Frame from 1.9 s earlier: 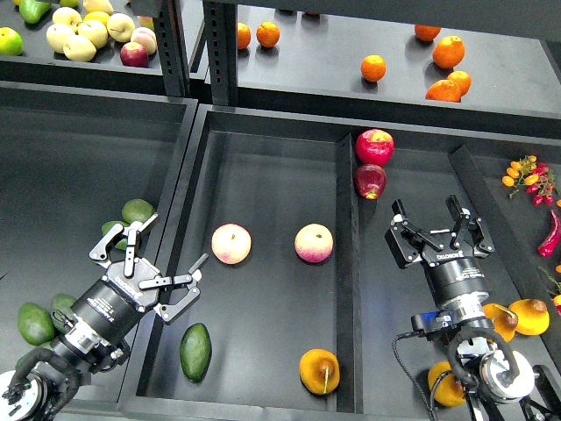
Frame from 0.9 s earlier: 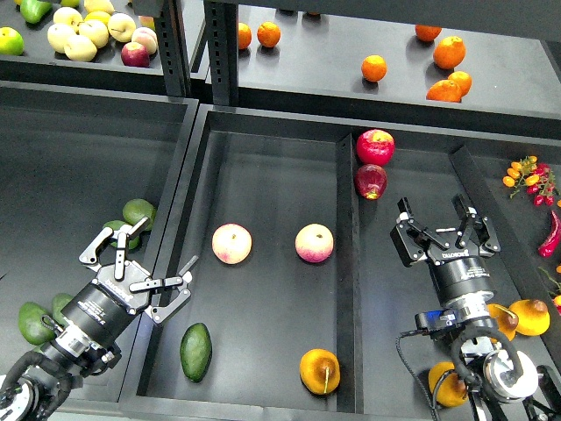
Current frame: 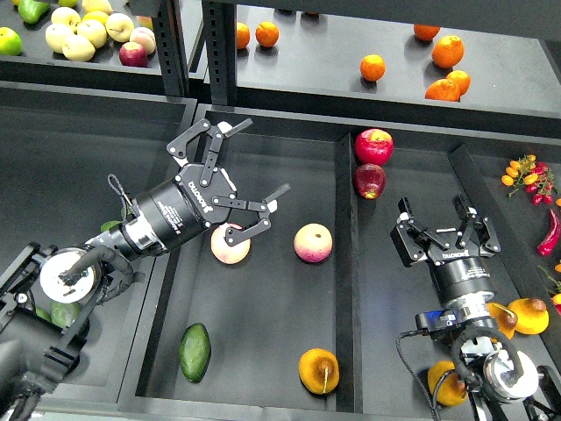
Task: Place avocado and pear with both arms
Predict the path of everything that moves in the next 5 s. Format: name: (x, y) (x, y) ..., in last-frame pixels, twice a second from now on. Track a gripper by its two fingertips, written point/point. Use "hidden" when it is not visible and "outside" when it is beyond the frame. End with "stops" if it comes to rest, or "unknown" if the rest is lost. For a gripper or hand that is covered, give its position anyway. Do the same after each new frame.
robot's left gripper: (237, 142)/(272, 198) (264, 239)/(245, 290) (236, 330)/(189, 354) (250, 339)/(202, 356) (237, 343)/(189, 356) (225, 343)/(177, 357) (226, 342)/(179, 355) (225, 347)/(178, 361) (220, 345)/(174, 359) (213, 341)/(167, 355) (212, 344)/(167, 357)
robot's right gripper: (450, 206)/(401, 209) (444, 207)/(396, 211) (438, 208)/(390, 212) (436, 209)/(388, 213) stops

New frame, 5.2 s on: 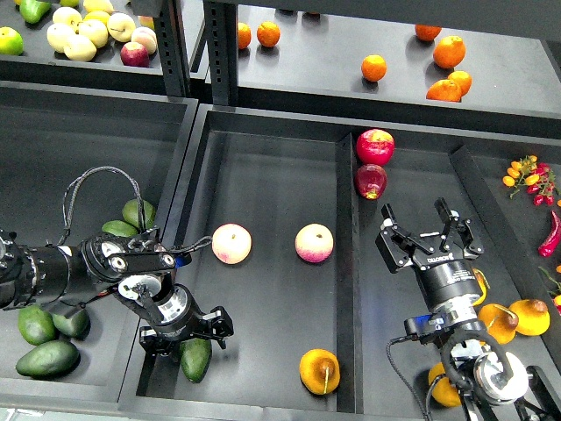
dark green avocado: (195, 352) (198, 353) (207, 352) (213, 353) (204, 328) (183, 284) (144, 271) (105, 282) (99, 289) (94, 302) (94, 304)
robot's left gripper: (213, 343)/(171, 355) (212, 344)/(178, 354) (209, 351)/(191, 357) (212, 352)/(203, 356) (209, 319)/(200, 323) (180, 274)/(170, 279) (134, 265)/(123, 272) (108, 278)/(96, 286) (101, 290)/(89, 298) (100, 297)/(81, 310) (98, 296)/(69, 314)
robot's right gripper: (432, 210)/(384, 215) (432, 210)/(384, 215) (432, 210)/(385, 215) (432, 210)/(385, 215) (430, 211)/(383, 216) (429, 211)/(382, 216) (434, 200)/(385, 205) (438, 183)/(388, 189) stops

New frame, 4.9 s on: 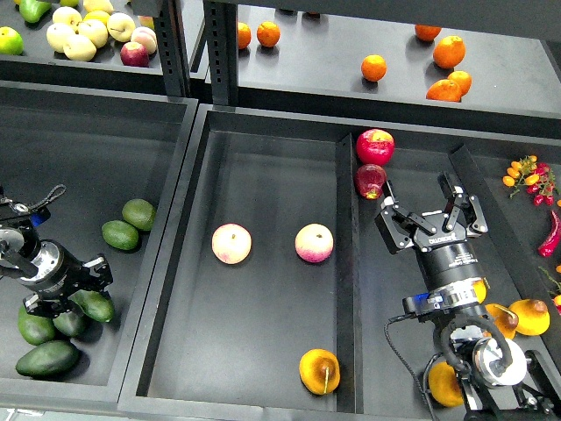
dark green avocado: (91, 303) (112, 307) (119, 309) stops
robot's left gripper: (98, 295)/(70, 312) (108, 280)/(75, 303) (100, 154)/(83, 196) (90, 90)/(116, 140) (109, 126)/(159, 155) (79, 158)/(134, 182) (97, 174)/(150, 199) (105, 173)/(157, 199) (116, 177)/(167, 204) (125, 179)/(176, 207) (125, 178)/(176, 207)
robot's right gripper: (435, 184)/(385, 190) (435, 185)/(385, 191) (423, 189)/(375, 197) (382, 202)/(336, 215) (378, 205)/(346, 247) (377, 269)/(371, 325) (357, 337)/(369, 392) (344, 335)/(354, 387) (344, 334)/(353, 384) (340, 335)/(349, 385) (331, 339)/(339, 387)

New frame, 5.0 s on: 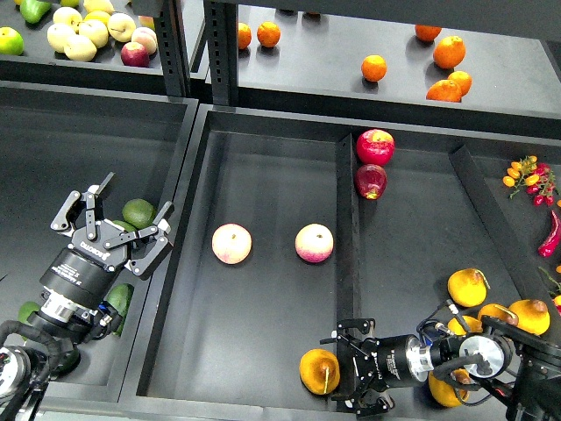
yellow pear: (319, 371) (319, 371) (319, 371) (310, 342) (319, 319) (389, 325) (403, 357) (403, 368) (410, 372) stops
robot's left gripper: (125, 178)/(176, 207) (125, 180)/(175, 207) (125, 180)/(175, 208) (124, 182)/(174, 209) (125, 182)/(175, 210) (130, 181)/(179, 209) (132, 182)/(181, 210) (132, 182)/(181, 211) stops
robot's right gripper: (331, 338)/(339, 387) (323, 346)/(328, 387) (316, 359)/(319, 382) (310, 351)/(310, 365) (317, 304)/(315, 318) (395, 317)/(393, 332) (411, 352)/(410, 367) (409, 359)/(408, 374) (414, 359)/(413, 379) (423, 352)/(421, 391) (425, 339)/(422, 387)

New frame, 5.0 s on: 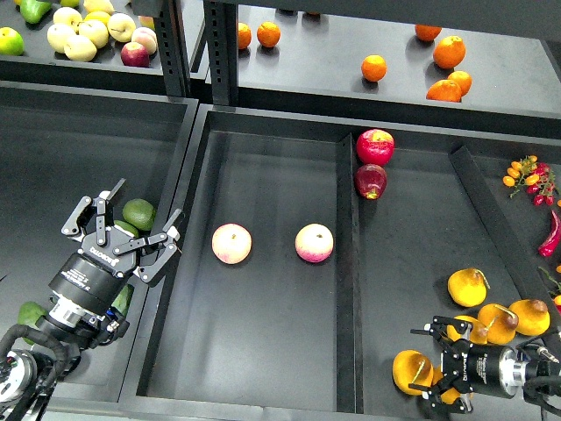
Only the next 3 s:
robot's left gripper: (135, 184)/(184, 213) (143, 188)/(191, 218) (144, 188)/(192, 218) (119, 155)/(170, 185) (137, 80)/(191, 120) (130, 94)/(184, 132) (111, 157)/(163, 187)
robot's right gripper: (425, 340)/(422, 388) (413, 298)/(402, 344) (375, 211)/(344, 247) (403, 165)/(361, 183) (383, 129)/(339, 154) (472, 104)/(419, 113) (416, 189)/(369, 201)

